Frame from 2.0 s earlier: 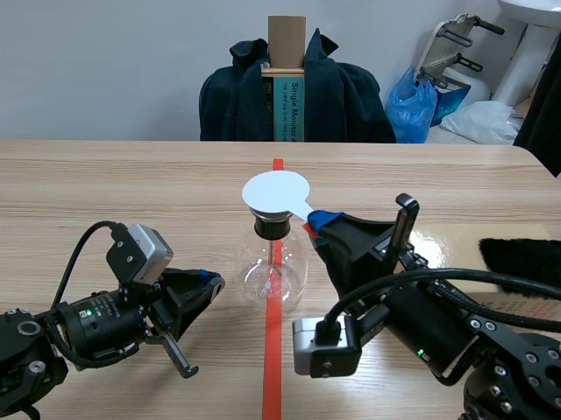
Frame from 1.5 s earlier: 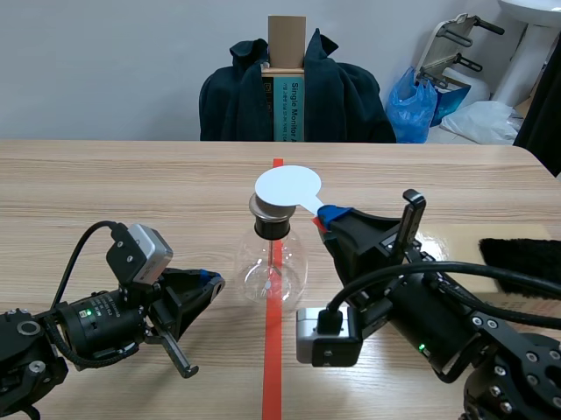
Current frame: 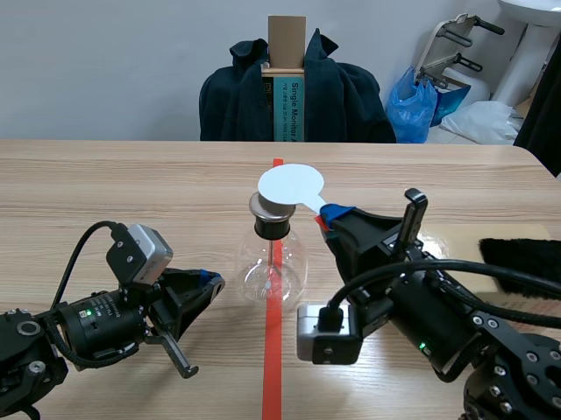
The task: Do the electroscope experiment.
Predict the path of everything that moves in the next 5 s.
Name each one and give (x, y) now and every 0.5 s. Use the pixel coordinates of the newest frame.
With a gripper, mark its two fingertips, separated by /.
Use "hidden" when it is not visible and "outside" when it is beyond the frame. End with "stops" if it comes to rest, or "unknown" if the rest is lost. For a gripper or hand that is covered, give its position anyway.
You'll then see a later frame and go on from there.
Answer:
white round paddle with red tape on its handle: (298, 191) (297, 191) (296, 192) (295, 192) (295, 192) (295, 192) (295, 192) (295, 192) (298, 191) (304, 189) (311, 186)
robot's right gripper: (329, 214)/(329, 213) (327, 215)/(327, 214) (327, 215)/(327, 214) (327, 215)/(327, 214) (327, 215)/(327, 214) (327, 215)/(327, 214) (327, 215)/(327, 214) (327, 215)/(327, 214) (329, 214)/(329, 213) (380, 193)/(380, 192) (384, 192)/(385, 191)

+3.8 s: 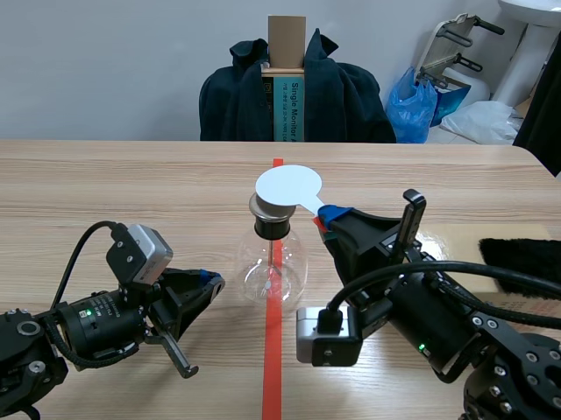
white round paddle with red tape on its handle: (295, 192) (302, 190) (308, 187) (315, 185) (328, 181) (341, 177) (351, 173) (333, 179) (285, 198) (293, 195) (332, 178)
robot's right gripper: (327, 215)/(327, 214) (358, 200)/(358, 199) (392, 190)/(392, 189) (344, 206)/(345, 204) (315, 223)/(315, 222) (324, 216)/(324, 215) (383, 192)/(384, 191) (356, 201)/(357, 199) (315, 223)/(315, 222) (314, 223)/(314, 222) (357, 200)/(357, 199)

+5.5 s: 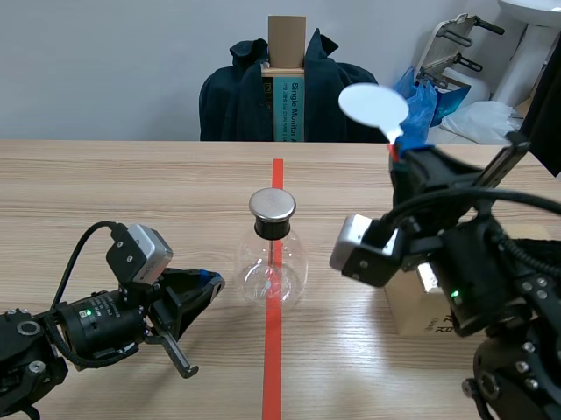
white round paddle with red tape on its handle: (380, 115) (466, 3) (495, 144) (524, 211) (503, 230) (459, 257) (459, 262) (459, 268) stops
robot's left gripper: (221, 283)/(221, 283) (220, 283)/(220, 283) (194, 285)/(194, 285) (128, 209)/(173, 275) (104, 218)/(155, 338) (101, 222)/(154, 342) (101, 222)/(154, 342) (98, 218)/(153, 336) (97, 216)/(152, 334) stops
robot's right gripper: (405, 143)/(405, 141) (490, 15)/(492, 13) (535, 169)/(536, 168) outside (520, 252)/(525, 248) (477, 278)/(481, 274) (470, 291)/(524, 239) (495, 359)/(546, 302) outside outside (416, 205)/(493, 134)

